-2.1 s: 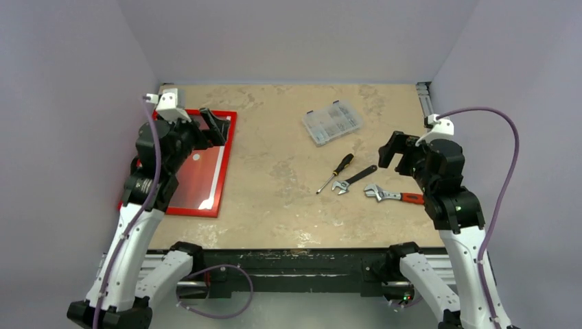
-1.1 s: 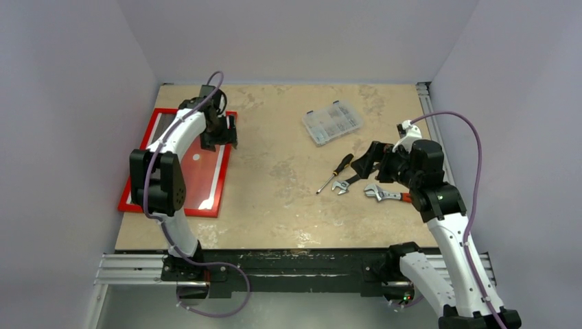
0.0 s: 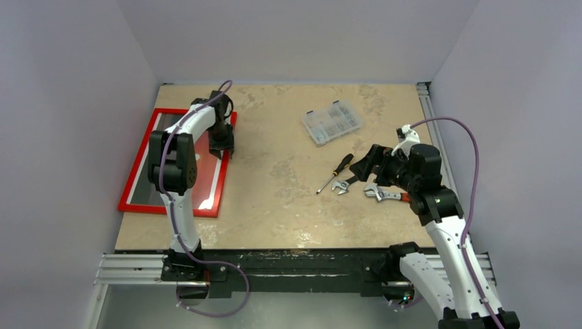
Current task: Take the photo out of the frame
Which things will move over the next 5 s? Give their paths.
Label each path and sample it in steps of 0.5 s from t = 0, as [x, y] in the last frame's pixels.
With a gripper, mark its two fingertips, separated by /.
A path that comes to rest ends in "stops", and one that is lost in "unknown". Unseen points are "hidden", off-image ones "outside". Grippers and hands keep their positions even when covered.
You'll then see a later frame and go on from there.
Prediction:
red picture frame with photo: [183, 160] [183, 160] [200, 162] [221, 166] [224, 169] [228, 172] stops
robot's left gripper: [222, 159]/[231, 158] [225, 159]/[228, 159] [236, 150]/[239, 149] [262, 156]/[263, 156] [256, 152]/[264, 148] [247, 145]/[263, 140] [248, 151]/[267, 150] [234, 204]/[255, 207] [253, 218]/[277, 235] [256, 211]/[282, 228] [232, 193]/[260, 194]
robot's right gripper: [351, 166]/[372, 169] [351, 166]/[372, 169] [327, 177]/[345, 182] [268, 186]/[284, 189] [267, 182]/[285, 185] [272, 191]/[282, 192] [270, 190]/[276, 191] [270, 191]/[275, 192] [276, 182]/[277, 183] [275, 186]/[289, 188] [272, 198]/[283, 198]

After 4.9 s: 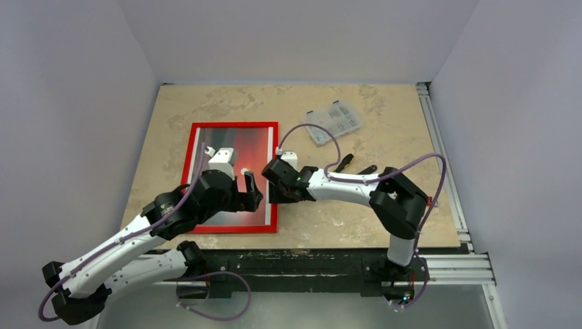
robot's left gripper: [234, 193]/[262, 195] [221, 196]/[248, 195] [249, 213]/[271, 223] [271, 213]/[286, 238] [271, 210]/[286, 233] [250, 192]/[273, 197] [274, 192]/[287, 193] [273, 195]/[284, 196] [273, 195]/[280, 195] [273, 195]/[282, 196] [273, 196]/[276, 197]
robot's right gripper: [273, 198]/[284, 197] [274, 199]/[277, 199] [276, 190]/[280, 190] [277, 191]/[281, 191] [274, 184]/[275, 184] [289, 180]/[317, 183] [306, 192]/[330, 194] [307, 194]/[331, 196] [308, 195]/[332, 197] [308, 195]/[332, 197] [302, 206]/[325, 206]

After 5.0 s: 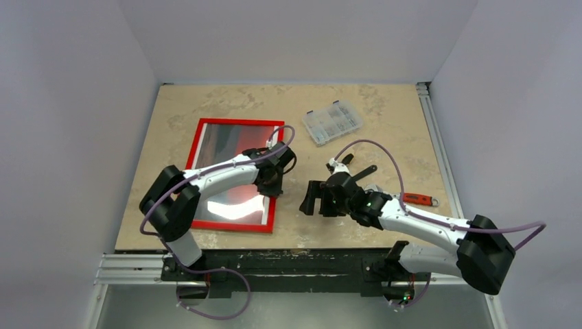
red picture frame with photo: [233, 172] [237, 168] [237, 168] [236, 167] [240, 164] [249, 159] [251, 156] [254, 155] [249, 148] [245, 141] [244, 137]
robot's left gripper: [272, 196]/[276, 196] [272, 190]/[276, 191] [269, 191]/[273, 192] [262, 191]/[271, 193] [254, 183]/[272, 195] [255, 179]/[268, 190] [255, 180]/[266, 191] [260, 183]/[263, 187] [240, 170]/[245, 173] [232, 147]/[238, 149] [210, 138]/[214, 136]
robot's right gripper: [300, 208]/[323, 208] [291, 185]/[306, 191] [275, 167]/[287, 175] [266, 169]/[268, 171] [269, 159]/[272, 162] [275, 157]/[278, 160] [274, 156]/[278, 160] [275, 155]/[278, 159] [308, 119]/[330, 132] [327, 132]/[350, 140] [328, 156]/[351, 162]

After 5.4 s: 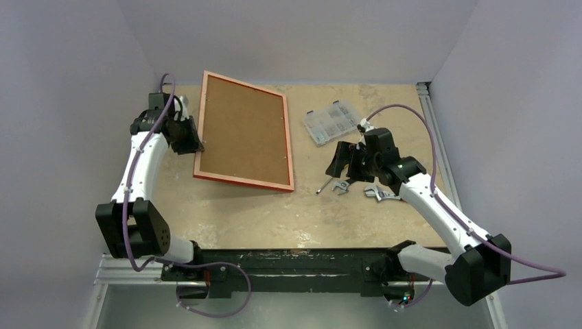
red picture frame with photo: [244, 133] [240, 139] [237, 145] stops
black and yellow screwdriver: [336, 173] [336, 173] [336, 173] [336, 173] [335, 172] [330, 164] [324, 166] [321, 165] [317, 158] [321, 169] [315, 163]
robot's left gripper: [197, 150]/[202, 148] [171, 151]/[191, 145] [261, 143]/[278, 143] [267, 149]/[283, 151] [271, 150]/[286, 152] [288, 161]/[301, 161] [310, 186]/[320, 186] [317, 188]/[318, 188] [314, 181]/[314, 182] [315, 191]/[315, 192] [307, 184]/[308, 186]
robot's right gripper: [328, 171]/[350, 175] [329, 181]/[351, 183] [329, 162]/[351, 172] [332, 162]/[346, 170] [337, 165]/[340, 166] [331, 154]/[333, 155] [319, 157]/[321, 159] [325, 156]/[327, 158] [325, 163]/[342, 165] [326, 186]/[342, 175] [324, 176]/[334, 170]

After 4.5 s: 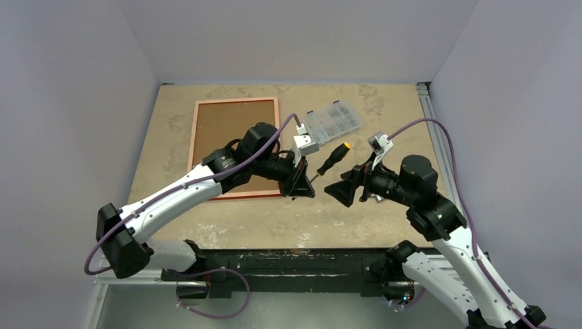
black and yellow screwdriver: [322, 170] [315, 163] [325, 174] [324, 172] [323, 170] [305, 154] hidden hidden hidden hidden hidden
robot's left gripper: [314, 193]/[315, 194] [308, 184]/[308, 185] [314, 197]/[315, 199] [314, 192]/[314, 193] [313, 192]/[314, 193] [248, 164]/[262, 163] [241, 199]/[248, 191] stops
robot's right gripper: [326, 187]/[341, 175] [322, 174]/[332, 169] [319, 172]/[324, 163] [318, 166]/[326, 160] [315, 162]/[319, 160] [305, 143]/[312, 143] [271, 129]/[279, 129] [268, 125]/[276, 123] [266, 132]/[273, 130] [265, 134]/[272, 131] [273, 147]/[280, 145]

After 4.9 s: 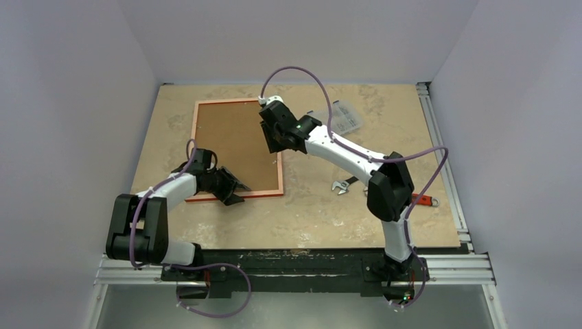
robot's left gripper: [244, 198]/[250, 190] [245, 199]/[251, 190] [254, 186]/[259, 178] [251, 189]/[255, 182] stops
robot's right gripper: [272, 146]/[279, 144] [273, 153]/[280, 150] [272, 149]/[279, 146] [271, 149]/[278, 147] [269, 151]/[277, 150] [272, 150]/[279, 148] [274, 154]/[281, 152] [275, 154]/[283, 152] [277, 155]/[284, 153] [278, 154]/[285, 153] [279, 158]/[287, 157]

